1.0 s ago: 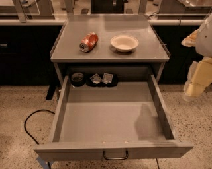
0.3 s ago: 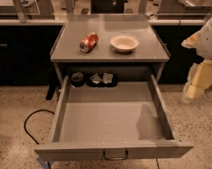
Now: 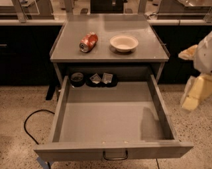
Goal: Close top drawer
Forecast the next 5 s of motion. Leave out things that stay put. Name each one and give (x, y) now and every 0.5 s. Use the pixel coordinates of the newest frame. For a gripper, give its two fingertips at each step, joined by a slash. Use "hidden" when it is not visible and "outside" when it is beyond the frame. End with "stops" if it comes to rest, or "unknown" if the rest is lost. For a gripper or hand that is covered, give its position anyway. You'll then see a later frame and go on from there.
robot gripper with yellow fingers: (179, 55)/(185, 110) (173, 81)/(178, 141) (170, 98)/(176, 155) (167, 112)/(177, 162) (165, 125)/(177, 168) (154, 142)/(168, 168) (143, 159)/(159, 168) (140, 164)/(153, 168) (135, 166)/(149, 168) (134, 162)/(146, 168) (134, 154)/(147, 168)

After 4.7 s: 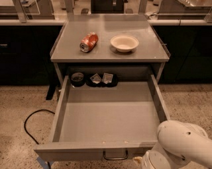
grey drawer with metal handle: (112, 110) (112, 108) (112, 101) (111, 100) (111, 95) (111, 90) (110, 81) (110, 81) (110, 76) (110, 72) (110, 70)
robot gripper with yellow fingers: (133, 159)/(145, 168) (134, 151)/(148, 168) (136, 138)/(149, 168) (135, 137)/(148, 168) (131, 128)/(141, 165) (129, 118)/(135, 157) (133, 105)/(135, 140) (134, 104)/(136, 138) (133, 96)/(134, 127) (133, 88)/(133, 116) (133, 86)/(133, 112)

